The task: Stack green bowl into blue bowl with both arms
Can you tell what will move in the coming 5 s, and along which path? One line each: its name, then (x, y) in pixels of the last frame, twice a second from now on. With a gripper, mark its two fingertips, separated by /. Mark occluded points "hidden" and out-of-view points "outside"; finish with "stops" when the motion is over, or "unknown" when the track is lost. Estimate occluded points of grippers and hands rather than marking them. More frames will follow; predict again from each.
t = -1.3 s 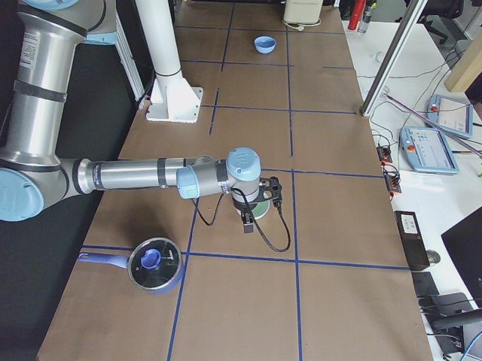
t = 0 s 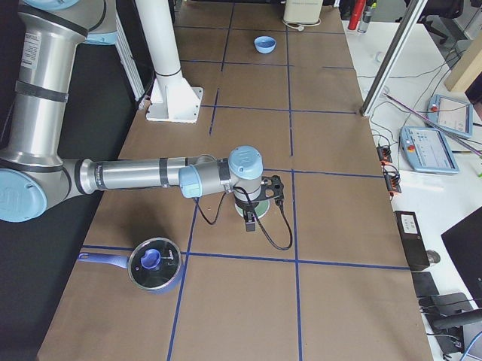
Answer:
blue bowl: (264, 44) (264, 44) (264, 45) (264, 46) (271, 60) (274, 82) (269, 95) (266, 100) stops
green bowl: (252, 205) (252, 205) (252, 205) (252, 205) (252, 205) (252, 205) (252, 205) (252, 205) (252, 205) (252, 205) (255, 175)
left gripper: (250, 230)/(250, 225) (251, 228)/(251, 223) (251, 226)/(251, 221) (251, 224)/(251, 219) (252, 223)/(252, 217) (254, 220)/(254, 215) (256, 216)/(255, 211) (257, 212)/(256, 207) (256, 217)/(256, 212) (253, 229)/(253, 223) (256, 196)/(256, 190)
right gripper: outside (270, 14)/(270, 12) (269, 26)/(269, 23) (268, 39)/(268, 36) (271, 58)/(271, 55) (272, 79)/(272, 76) (270, 87)/(270, 84) (273, 88)/(272, 84) (277, 85)/(276, 81) (283, 80)/(281, 77) (286, 71)/(283, 68)

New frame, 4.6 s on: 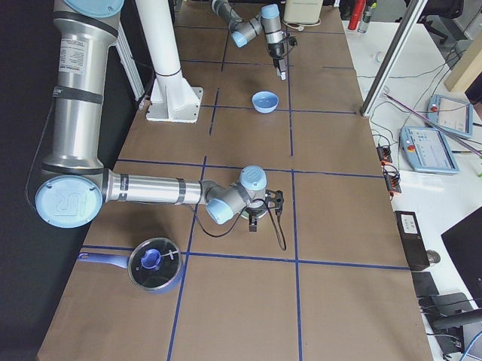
green bowl: (252, 205) (255, 170) (258, 135) (261, 105) (263, 103) stops
left gripper: (253, 231)/(253, 224) (256, 190)/(256, 184) (259, 150)/(259, 145) (262, 115)/(262, 110) (264, 112)/(264, 108) (266, 110)/(266, 105) (272, 127)/(273, 123) (279, 151)/(282, 147) (285, 200)/(287, 195) (291, 248)/(292, 243) (288, 254)/(288, 249)
right gripper: (284, 80)/(282, 76) (286, 69)/(284, 67) (289, 59)/(286, 58) (291, 50)/(288, 49) (292, 46)/(288, 46) (293, 42)/(288, 42) (288, 40)/(286, 39) (284, 39)/(283, 36) outside outside outside

